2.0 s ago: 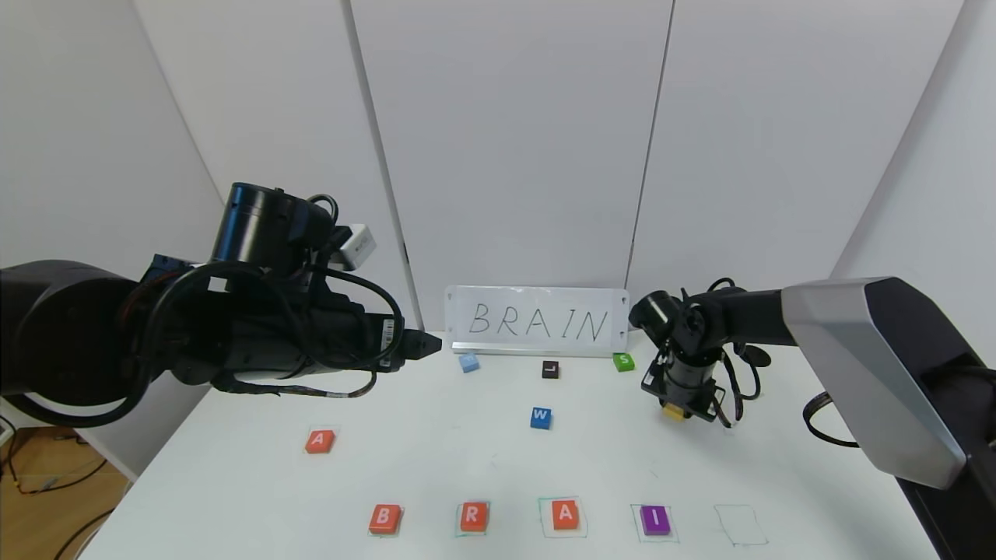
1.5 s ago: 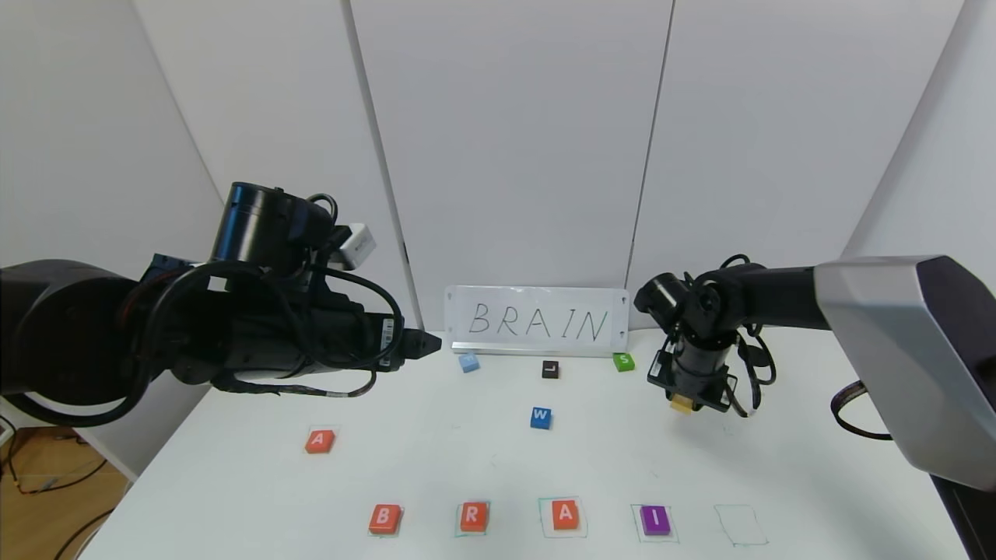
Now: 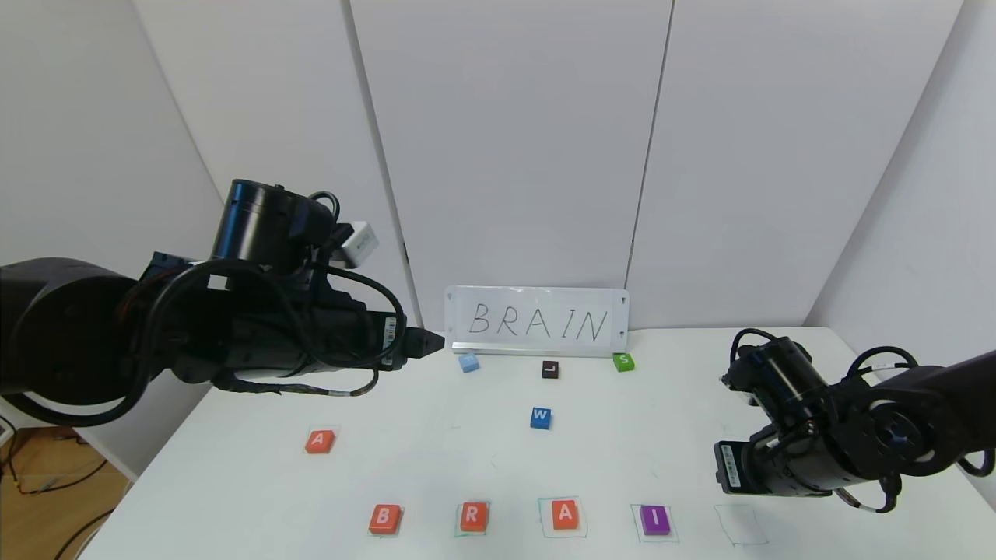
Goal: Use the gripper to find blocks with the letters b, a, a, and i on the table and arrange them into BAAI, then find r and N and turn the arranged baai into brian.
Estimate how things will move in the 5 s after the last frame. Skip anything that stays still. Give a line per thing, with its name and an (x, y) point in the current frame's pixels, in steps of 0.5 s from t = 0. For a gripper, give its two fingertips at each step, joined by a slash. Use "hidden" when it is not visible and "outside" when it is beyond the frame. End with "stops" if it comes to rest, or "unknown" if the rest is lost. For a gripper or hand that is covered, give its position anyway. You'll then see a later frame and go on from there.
robot's right gripper: (731, 490)/(754, 491) (746, 521)/(769, 520) (747, 537)/(769, 535) (745, 543)/(767, 541) (744, 546)/(766, 544) (743, 543)/(764, 541) (739, 539)/(760, 537) (729, 540)/(769, 536) (719, 541)/(779, 535) (716, 539)/(784, 533) (712, 523)/(784, 518)

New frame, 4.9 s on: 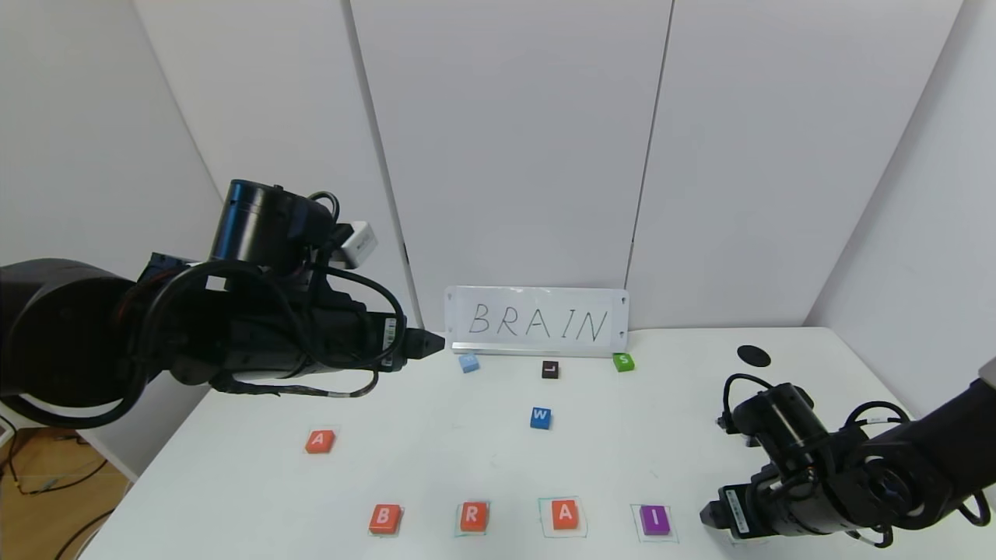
robot's left gripper: (365, 339)/(440, 344) (358, 347)/(434, 353) (314, 371)/(399, 378) (221, 431)/(322, 441) (85, 495)/(205, 502) outside outside outside outside outside outside
robot's right gripper: (713, 530)/(784, 525) (718, 506)/(793, 501) (761, 488)/(847, 484) (859, 494)/(966, 489) (992, 526)/outside outside outside stops

